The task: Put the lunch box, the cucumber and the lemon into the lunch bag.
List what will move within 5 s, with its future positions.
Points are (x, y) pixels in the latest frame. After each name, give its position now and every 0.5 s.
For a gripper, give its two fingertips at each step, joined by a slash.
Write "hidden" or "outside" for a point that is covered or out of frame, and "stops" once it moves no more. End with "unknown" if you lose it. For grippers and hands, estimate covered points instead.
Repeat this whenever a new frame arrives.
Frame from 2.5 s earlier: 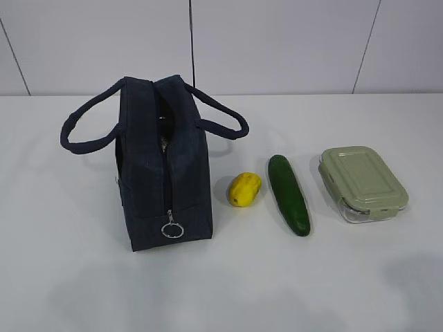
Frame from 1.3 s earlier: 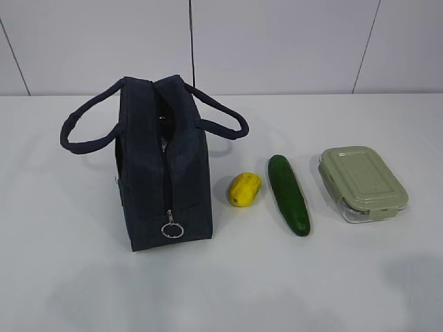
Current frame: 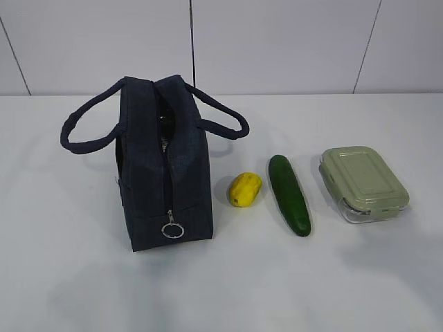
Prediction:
robot's right gripper: outside (421, 144)/(437, 141) (398, 138)/(409, 142) (388, 136)/(394, 143) (386, 149)/(392, 155) (397, 146)/(407, 151) (392, 149)/(409, 158) (385, 162)/(402, 174) (379, 169)/(396, 183) (378, 167)/(394, 181) (368, 168)/(384, 181)

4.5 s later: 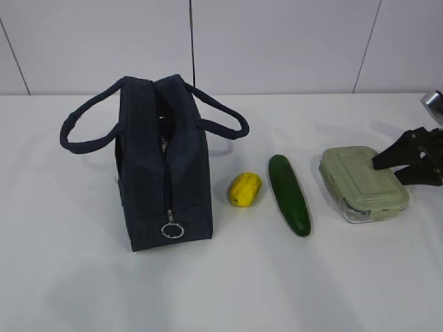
green-lidded lunch box: (363, 183) (361, 183) (359, 183) (358, 184) (355, 185) (351, 185) stops
robot's left gripper: outside outside outside outside outside outside outside outside outside (82, 113)/(95, 110) (110, 103)/(127, 101)
robot's right gripper: (378, 167)/(394, 181) (368, 168)/(384, 181) (361, 173)/(374, 188) (361, 175)/(374, 189) (362, 176)/(373, 188) stops

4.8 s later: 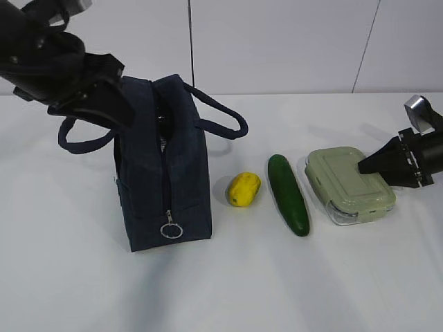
navy lunch bag: (162, 163) (162, 163) (157, 157) (153, 150) (152, 144) (151, 147) (123, 130) (109, 111) (127, 118) (130, 119) (132, 120)
green-lidded lunch box: (351, 185) (351, 185) (351, 185) (350, 185) (350, 184) (349, 183) (348, 183) (348, 182) (348, 182) (347, 177) (346, 172)
robot's left gripper: (118, 121)/(131, 119) (105, 104)/(130, 102) (116, 138)/(141, 135) (125, 138)/(127, 138) (122, 80)/(124, 80) (138, 116)/(140, 116) (84, 100)/(86, 101) (102, 69)/(103, 70) (108, 75)/(109, 76) stops
robot's right gripper: (363, 176)/(371, 186) (363, 176)/(371, 186) (363, 176)/(371, 186) (362, 175)/(371, 186) (362, 175)/(370, 185) (362, 173)/(370, 183) (361, 172)/(369, 182) (361, 171)/(369, 182) (361, 170)/(369, 181) (360, 166)/(367, 177) (358, 161)/(366, 172)

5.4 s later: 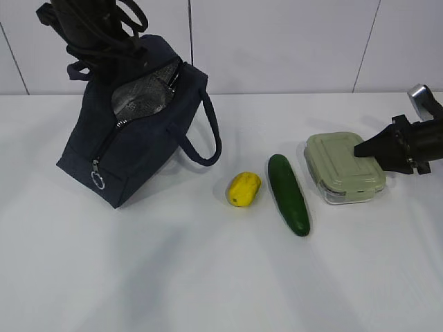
navy lunch bag: (134, 121) (136, 122) (138, 124) (142, 128) (144, 133) (144, 135) (149, 135) (150, 137) (149, 138) (146, 141) (149, 141)
green-lidded lunch box: (345, 167) (332, 151) (314, 132) (290, 113) (275, 97) (270, 80) (256, 75) (242, 83) (236, 107) (230, 128) (220, 137)
green cucumber: (289, 195) (289, 195) (289, 195) (289, 195) (289, 195) (289, 195) (289, 195) (289, 195) (289, 195) (292, 195) (301, 193)
yellow lemon: (244, 190) (244, 190) (244, 190) (244, 190) (244, 190) (244, 190) (244, 190) (244, 190) (249, 191) (265, 194) (278, 197)
robot's left gripper: (109, 76)/(110, 77) (111, 77)/(113, 78) (115, 79)/(116, 79) (117, 80)/(119, 81) (142, 107)/(143, 107) (144, 107)/(145, 108) (141, 97)/(143, 98) (152, 102)/(153, 103) (153, 102)/(154, 103) (159, 102)/(160, 103) (169, 105)/(170, 106)
robot's right gripper: (357, 154)/(365, 165) (339, 146)/(347, 156) (328, 117)/(336, 127) (301, 99)/(309, 109) (281, 84)/(289, 95) (283, 63)/(290, 75) (269, 56)/(277, 67) (252, 60)/(261, 72) (249, 86)/(258, 95) (237, 109)/(246, 116) (227, 114)/(238, 121)

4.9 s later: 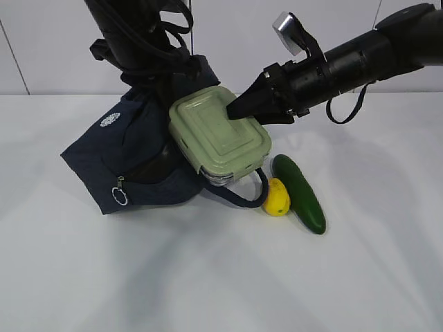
navy lunch bag: (148, 141) (152, 141) (157, 144) (162, 146) (167, 148) (172, 151) (175, 154) (176, 157) stops
green-lidded lunch box: (220, 136) (218, 142) (206, 142) (193, 142) (186, 143) (183, 144) (182, 147) (182, 155) (182, 159) (180, 163) (179, 164)
green cucumber: (299, 194) (306, 192) (310, 190) (314, 189) (317, 188) (321, 186) (323, 184) stops
yellow lemon: (276, 197) (285, 198) (290, 199) (295, 199) (299, 200) (302, 199) (306, 199) (311, 201) stops
robot's left gripper: (167, 105)/(169, 105) (173, 106)/(175, 107) (179, 108)/(181, 108) (182, 109)/(184, 109) (190, 109)/(192, 109) (198, 109)/(199, 109) (202, 108)/(203, 108) (206, 108)/(208, 108) (211, 116)/(213, 116) stops
robot's right gripper: (229, 113)/(239, 120) (227, 122)/(237, 129) (220, 119)/(230, 128) (198, 119)/(208, 127) (191, 113)/(202, 120) (187, 114)/(198, 120) (189, 113)/(200, 118) (190, 136)/(201, 141) (191, 140)/(202, 144) (191, 141)/(203, 146) (193, 138)/(204, 145)

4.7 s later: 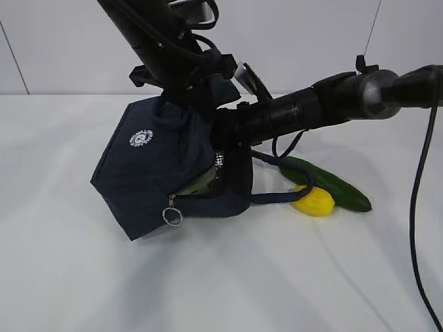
navy lunch bag: (176, 159) (175, 160) (171, 159) (162, 156) (156, 154) stops
green-lidded lunch box: (179, 164) (178, 165) (175, 164) (166, 161) (161, 159) stops
green cucumber: (325, 183) (325, 183) (325, 183) (325, 183) (325, 183) (325, 183) (324, 184) (321, 177) (305, 154) (286, 138) (274, 139)
robot's left gripper: (213, 118)/(214, 118) (212, 119)/(213, 119) (207, 119)/(209, 119) (183, 116)/(184, 116) (185, 117)/(186, 117) (185, 118)/(186, 118) (185, 119)/(186, 119) (185, 119)/(186, 119) (185, 119)/(186, 119) (184, 119)/(185, 119) (182, 116)/(183, 116)
robot's right gripper: (189, 140)/(201, 145) (207, 126)/(217, 134) (270, 105)/(281, 104) (292, 126)/(304, 121) (292, 144)/(304, 136) (291, 158)/(304, 150) (289, 173)/(302, 166) (289, 174)/(300, 168) (281, 134)/(293, 130) (270, 100)/(281, 104) (259, 104)/(269, 111)

